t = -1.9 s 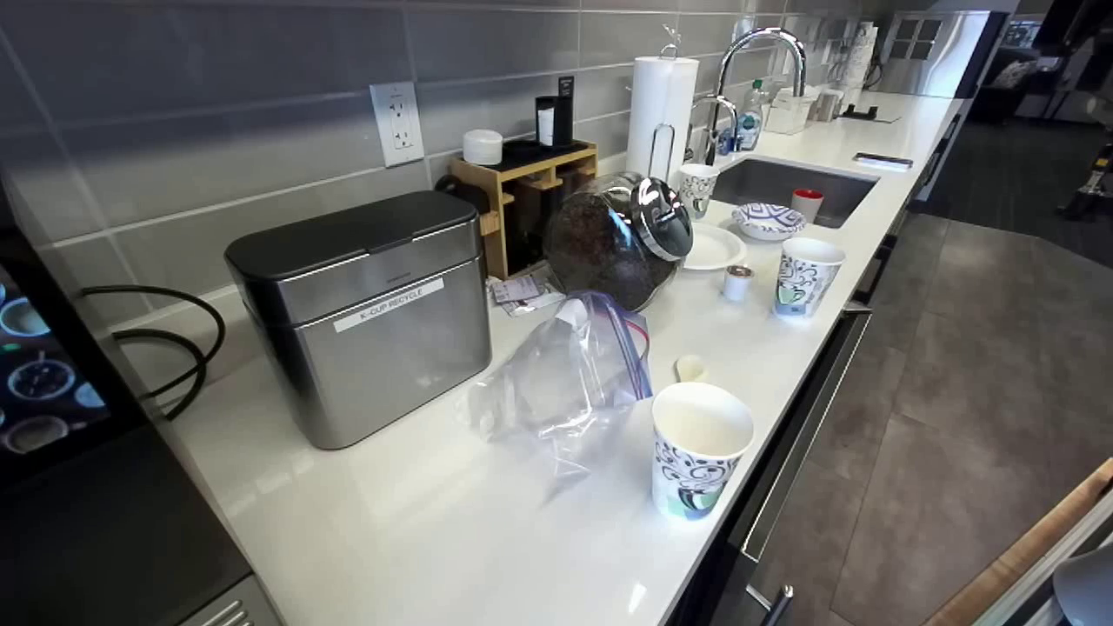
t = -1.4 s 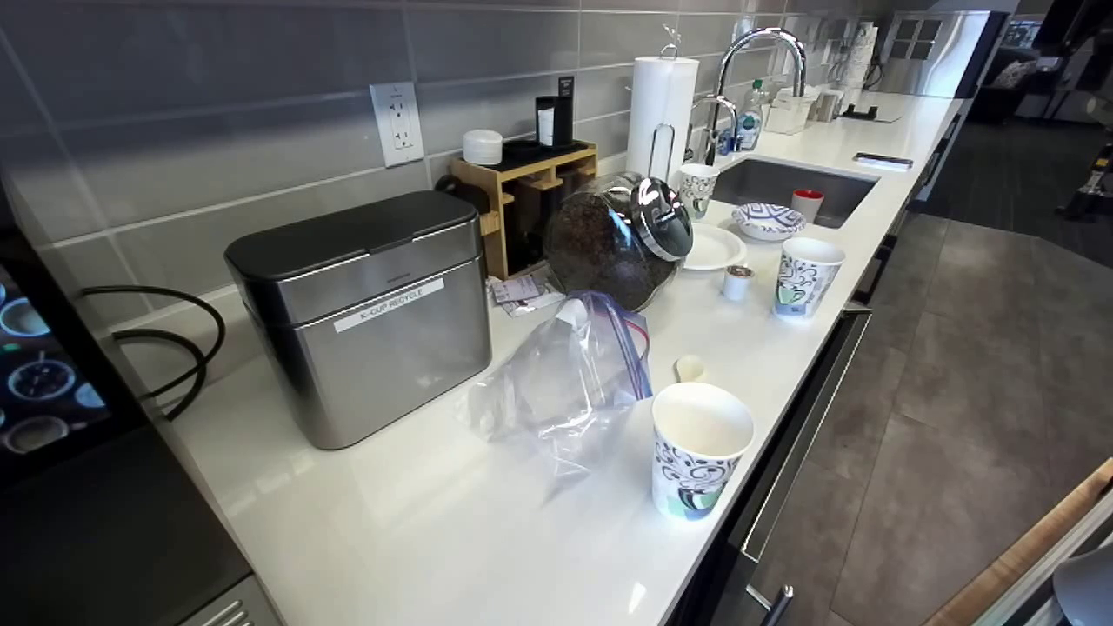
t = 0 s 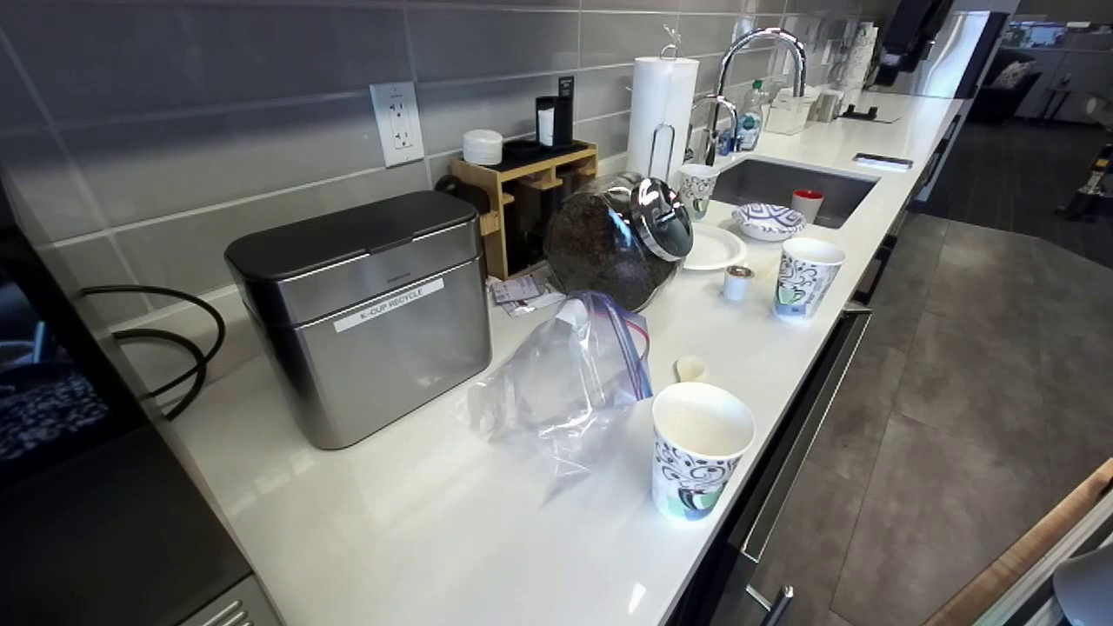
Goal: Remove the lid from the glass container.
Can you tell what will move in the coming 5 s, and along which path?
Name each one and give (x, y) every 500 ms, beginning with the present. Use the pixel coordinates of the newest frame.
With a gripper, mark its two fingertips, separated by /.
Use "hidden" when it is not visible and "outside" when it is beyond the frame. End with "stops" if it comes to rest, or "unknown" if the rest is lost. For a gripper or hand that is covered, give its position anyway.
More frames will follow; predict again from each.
gripper: (906, 70)/(886, 84) (821, 105)/(813, 114) (805, 113)/(800, 123) (805, 114)/(799, 124) (771, 115)/(761, 125) (732, 137)/(718, 138) (725, 148)/(711, 143) (724, 147)/(710, 142) (734, 153)/(720, 158) (716, 162)/(700, 179) (698, 183)/(678, 202)

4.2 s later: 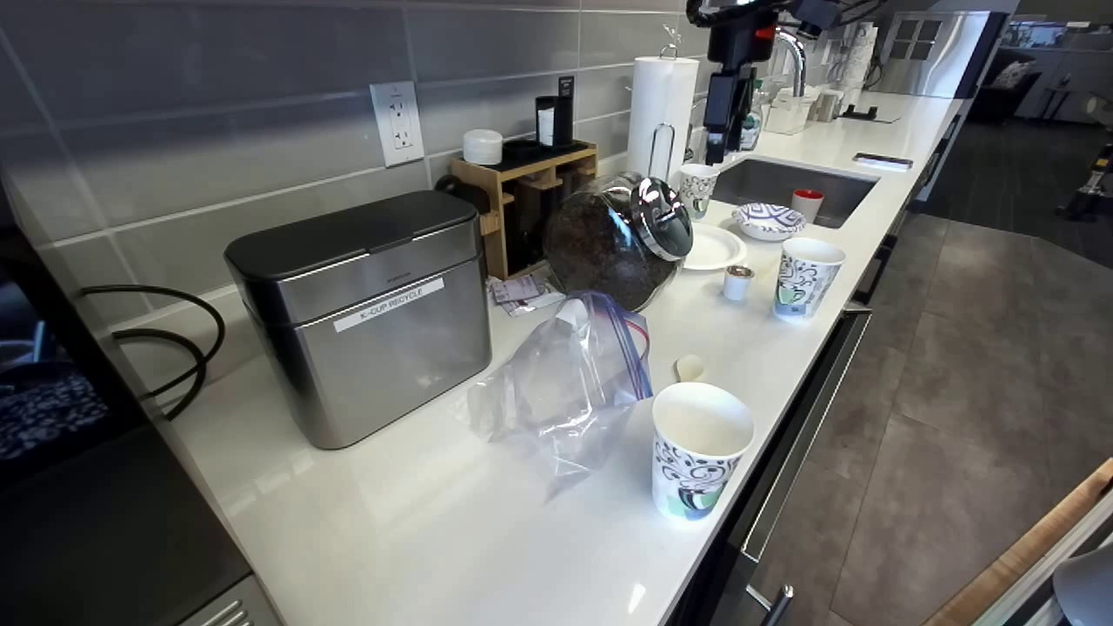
shiny metal lid: (663, 217) (663, 217) (663, 217) (663, 217) (663, 217) (666, 205) (675, 184) (695, 172) (726, 165) (740, 168) (733, 176)
gripper: (731, 149)/(716, 162) (708, 173)/(690, 190) (696, 192)/(674, 209) (691, 208)/(672, 219) (688, 213)/(676, 220) (690, 202)/(679, 209) (695, 178)/(685, 185) (731, 159)/(721, 164) (760, 155)/(748, 158) (761, 159)/(748, 163) (760, 170)/(747, 173)

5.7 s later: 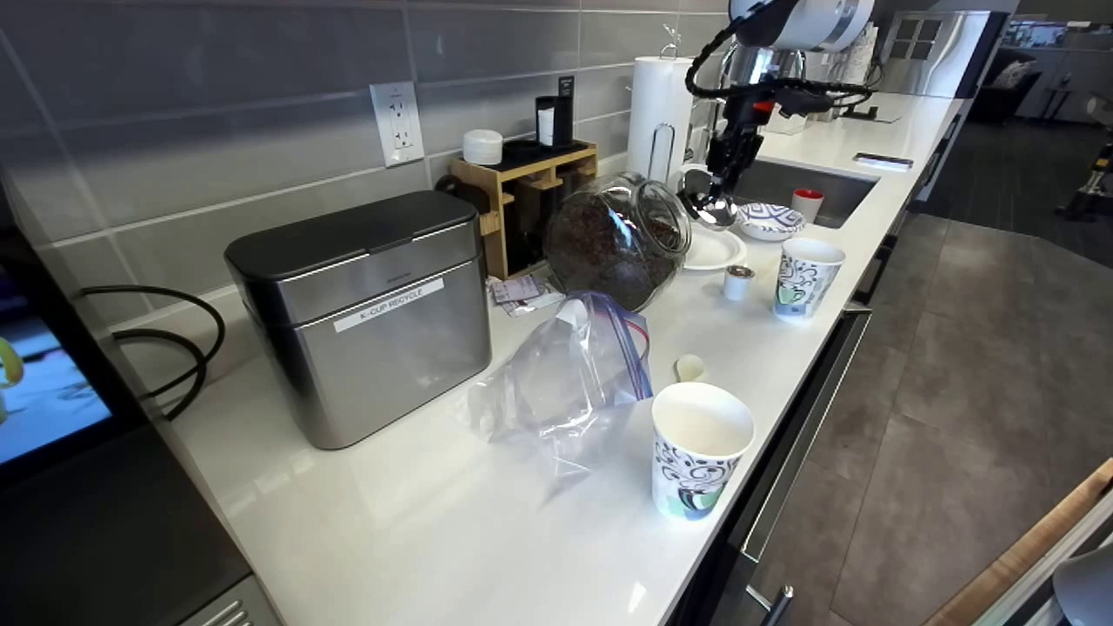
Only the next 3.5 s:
shiny metal lid: (706, 197) (698, 218) (695, 231) (693, 244) stops
gripper: (728, 193)/(716, 196) (714, 209)/(704, 214) (709, 220)/(699, 226) (713, 206)/(694, 216) (717, 194)/(696, 204) (735, 185)/(712, 195) (765, 170)/(740, 181) (781, 152)/(753, 164)

